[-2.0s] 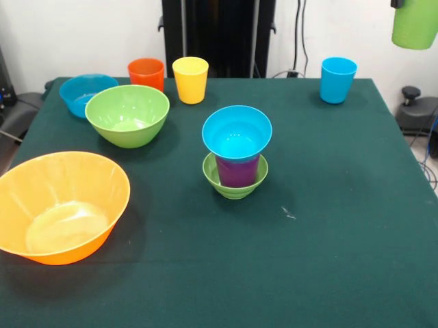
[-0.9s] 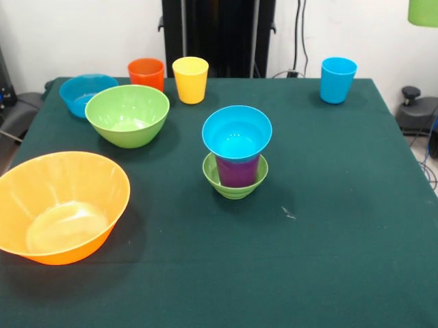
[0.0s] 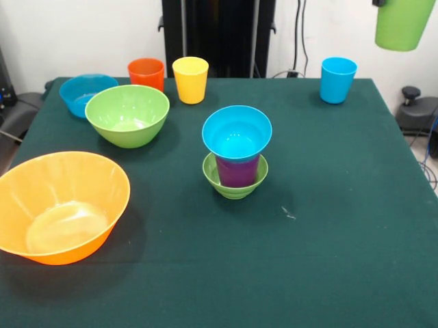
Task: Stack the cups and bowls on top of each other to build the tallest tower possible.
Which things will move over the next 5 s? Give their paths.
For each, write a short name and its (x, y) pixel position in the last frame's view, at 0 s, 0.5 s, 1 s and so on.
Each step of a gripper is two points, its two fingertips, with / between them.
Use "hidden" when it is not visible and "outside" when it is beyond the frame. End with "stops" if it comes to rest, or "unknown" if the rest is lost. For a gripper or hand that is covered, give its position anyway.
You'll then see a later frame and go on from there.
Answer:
green cup: (404, 17) (394, 34) (389, 47) (382, 56) (369, 65) (358, 68) (346, 67) (325, 60) (308, 55) (294, 65) (287, 77)
gripper: (383, 13)/(383, 13) (373, 30)/(373, 30) (370, 41)/(370, 41) (360, 53)/(360, 53) (342, 60)/(342, 60) (332, 62)/(332, 62) (318, 60)/(318, 60) (294, 51)/(294, 51) (278, 46)/(278, 46) (265, 60)/(265, 60) (262, 72)/(262, 72)

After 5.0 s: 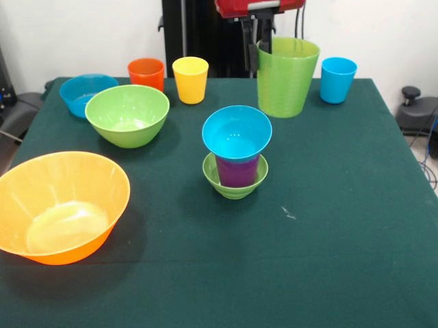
green cup: (287, 77) (285, 84) (274, 92) (259, 98) (248, 100) (240, 99) (232, 95) (228, 91) (229, 90) (233, 93) (240, 98)
gripper: (262, 70)/(262, 70) (259, 77)/(259, 77) (249, 87)/(249, 87) (234, 95)/(234, 95) (223, 96)/(223, 96) (215, 95)/(215, 95) (208, 90)/(208, 90) (205, 88)/(205, 88) (209, 88)/(209, 88) (212, 91)/(212, 91) (222, 98)/(222, 98)

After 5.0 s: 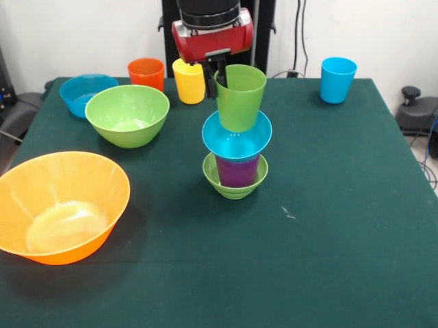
green cup: (240, 98) (246, 105) (246, 112) (246, 115) (238, 117) (229, 118) (231, 119) (237, 118) (238, 120) (240, 121) (245, 122)
small blue bowl: (237, 135) (240, 132) (236, 135) (237, 135) (237, 135) (237, 135) (237, 135) (237, 135) (237, 135) (239, 133) (247, 129)
gripper: (222, 98)/(222, 98) (227, 105)/(227, 105) (226, 112)/(226, 112) (226, 115)/(226, 115) (220, 116)/(220, 116) (208, 116)/(208, 116) (213, 117)/(213, 117) (218, 116)/(218, 116) (219, 117)/(219, 117) (222, 120)/(222, 120) (228, 124)/(228, 124)

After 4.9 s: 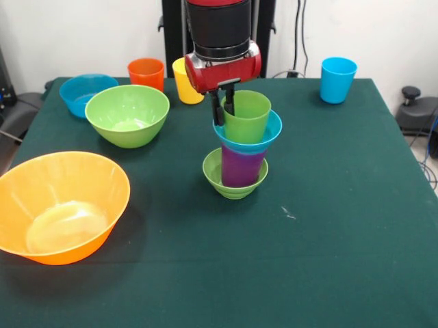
green cup: (245, 122) (246, 122) (244, 124) (243, 125) (234, 123) (225, 116) (225, 113) (230, 114) (242, 115) (247, 115) (249, 116)
small blue bowl: (247, 128) (248, 129) (247, 131) (245, 133) (235, 132) (225, 128) (221, 125) (231, 124) (244, 125) (250, 125) (251, 126)
purple cup: (243, 159) (243, 159) (243, 161) (242, 161) (236, 161) (230, 159) (228, 157) (234, 157) (241, 157) (245, 157) (245, 158)
gripper: (227, 124)/(227, 124) (227, 125)/(227, 125) (226, 128)/(226, 128) (226, 128)/(226, 128) (216, 124)/(216, 124) (207, 115)/(207, 115) (207, 112)/(207, 112) (212, 113)/(212, 113) (227, 114)/(227, 114) (230, 115)/(230, 115) (230, 117)/(230, 117)

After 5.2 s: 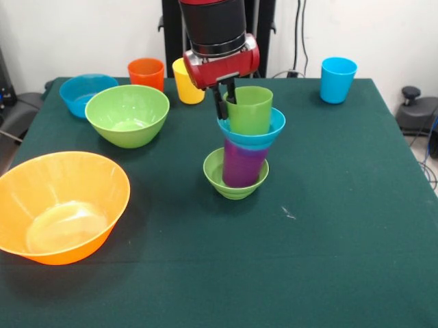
green cup: (249, 117) (248, 116) (240, 116) (240, 117) (240, 117) (237, 117) (233, 118) (240, 122) (239, 121) (236, 123) (236, 123)
small blue bowl: (251, 127) (241, 136) (238, 136) stops
gripper: (231, 117)/(231, 117) (230, 115)/(230, 115) (219, 114)/(219, 114) (221, 114)/(221, 114) (219, 115)/(219, 115) (218, 115)/(218, 115) (214, 116)/(214, 116) (220, 120)/(220, 120) (221, 120)/(221, 120) (217, 120)/(217, 120) (217, 120)/(217, 120)

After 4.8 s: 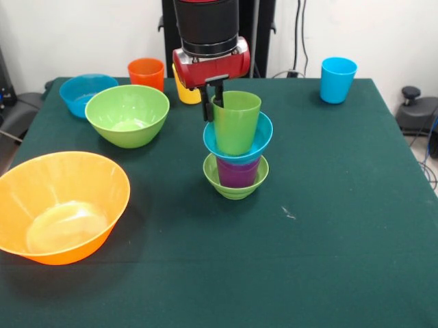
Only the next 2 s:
gripper: (217, 120)/(217, 120) (217, 120)/(217, 120) (225, 118)/(208, 122) (227, 117)/(203, 123) (226, 113)/(201, 119)

